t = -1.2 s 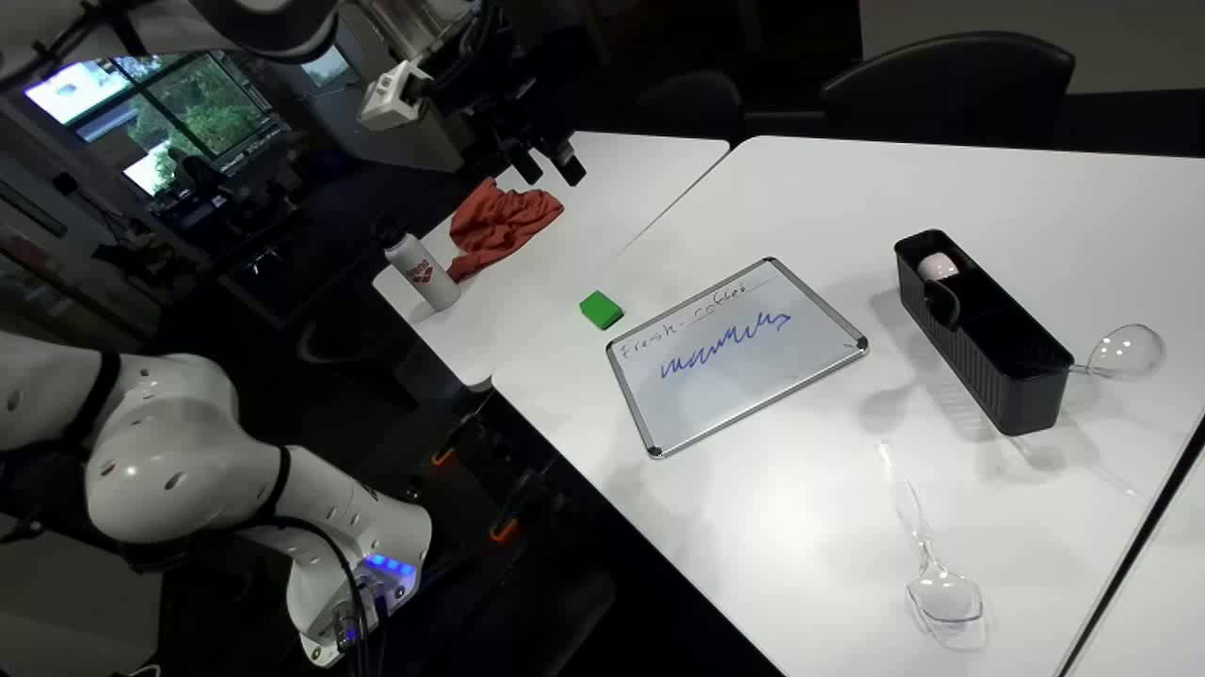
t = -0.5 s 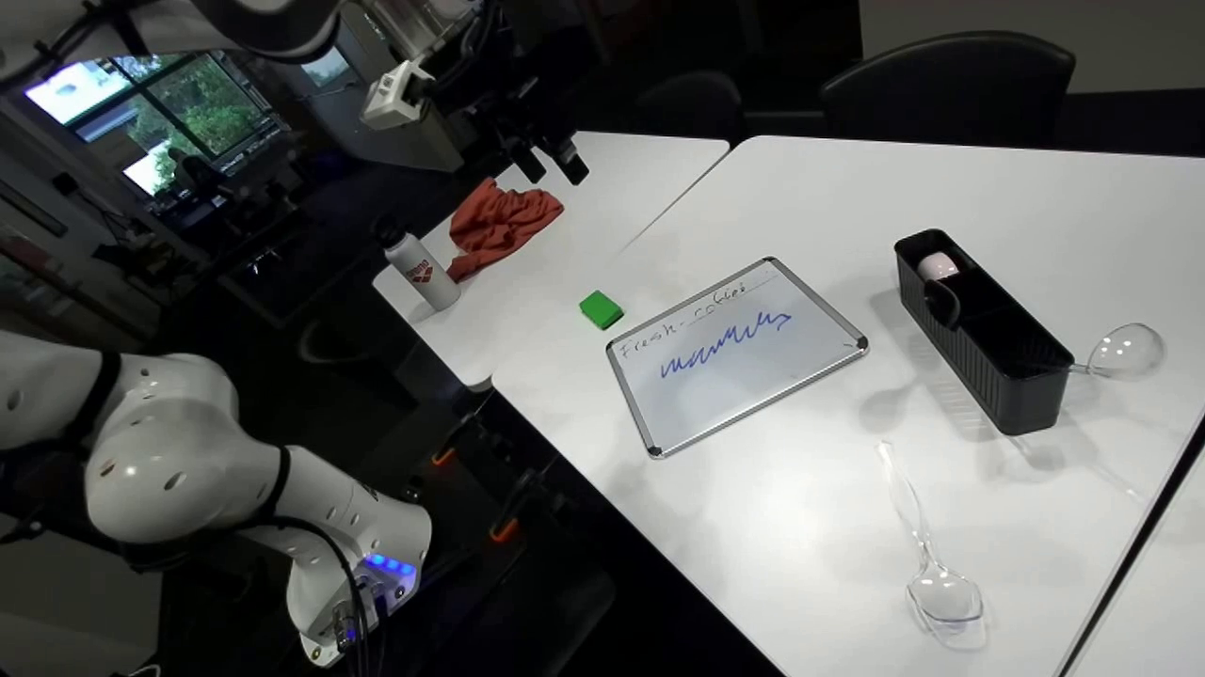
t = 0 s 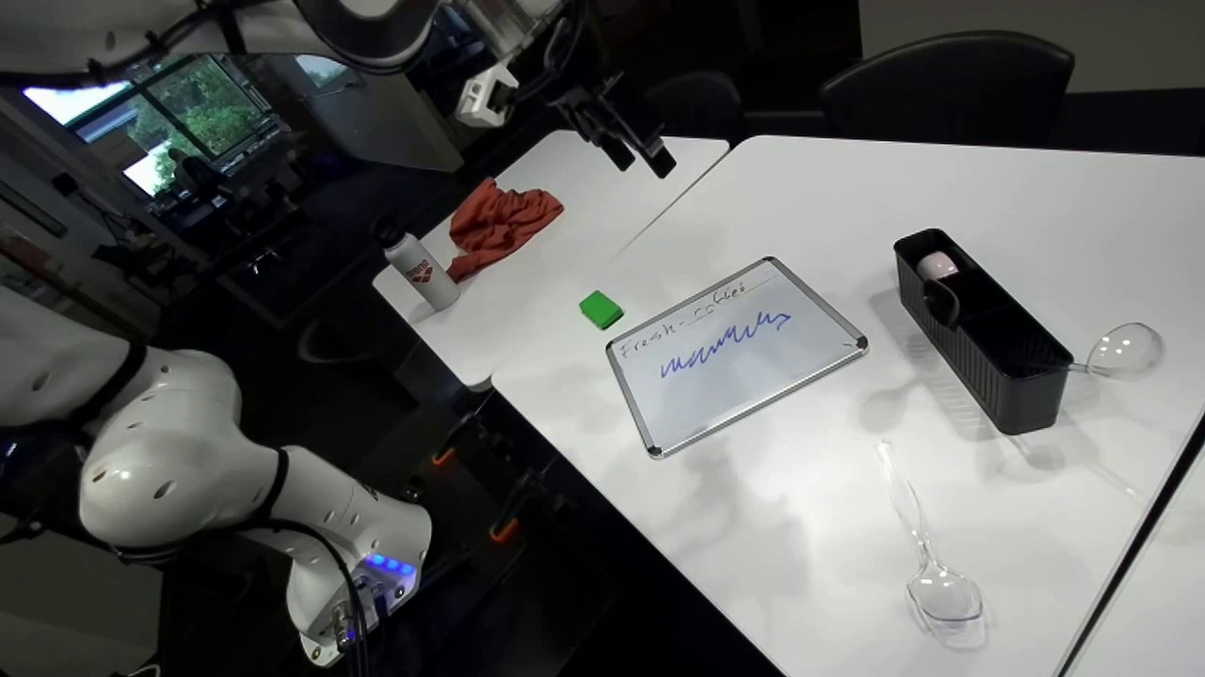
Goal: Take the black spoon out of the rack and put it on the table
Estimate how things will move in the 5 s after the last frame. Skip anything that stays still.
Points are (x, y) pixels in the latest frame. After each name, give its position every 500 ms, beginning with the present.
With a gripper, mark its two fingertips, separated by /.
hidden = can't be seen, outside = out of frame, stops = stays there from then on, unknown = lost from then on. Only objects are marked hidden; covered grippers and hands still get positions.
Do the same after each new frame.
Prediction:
black spoon: (953, 312) (953, 312) (953, 312) (953, 312) (953, 312) (953, 312) (953, 312) (953, 312) (947, 310) (955, 292) (972, 236)
black utensil rack: (981, 331) (981, 331) (981, 331) (981, 331) (981, 331) (981, 331) (981, 331) (981, 331) (979, 331) (987, 323) (998, 311)
small pink object: (936, 267) (936, 267) (936, 267) (936, 267) (936, 267) (936, 267) (936, 267) (936, 267) hidden hidden (985, 241)
gripper: (669, 169)/(631, 165) (769, 194)/(744, 175) (831, 251)/(827, 214) (878, 272)/(848, 245) (931, 255)/(865, 241) (973, 258)/(888, 259) (978, 298)/(884, 302) (981, 270)/(887, 289) (962, 289)/(918, 298) (964, 278)/(953, 280) (987, 217)/(976, 220)

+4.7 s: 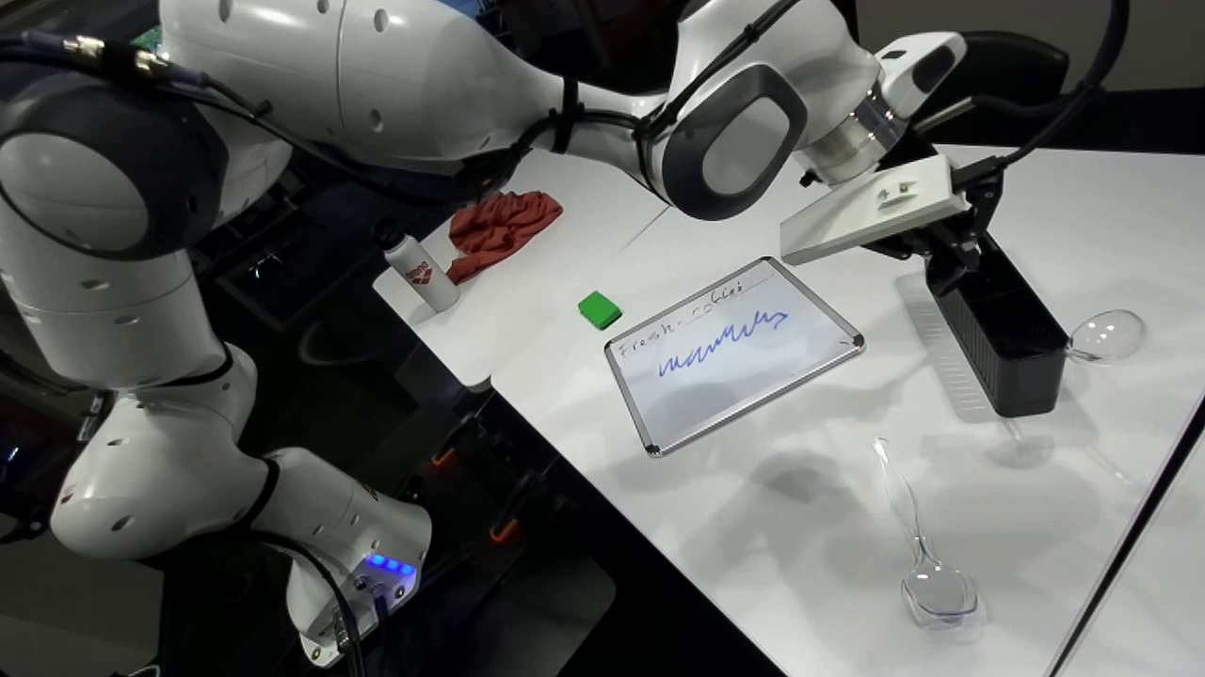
black spoon: (962, 282) (970, 218) (895, 218) (824, 278) (824, 345) hidden hidden hidden (868, 429) (864, 438) (864, 438)
gripper: (974, 261)/(964, 264) (986, 193)/(974, 198) (904, 192)/(893, 195) (826, 271)/(817, 270) (823, 366)/(814, 364) (826, 378)/(817, 376) (852, 405)/(843, 403) (865, 442)/(857, 437) (862, 484)/(855, 480) (869, 486)/(837, 467) (867, 414)/(788, 385)

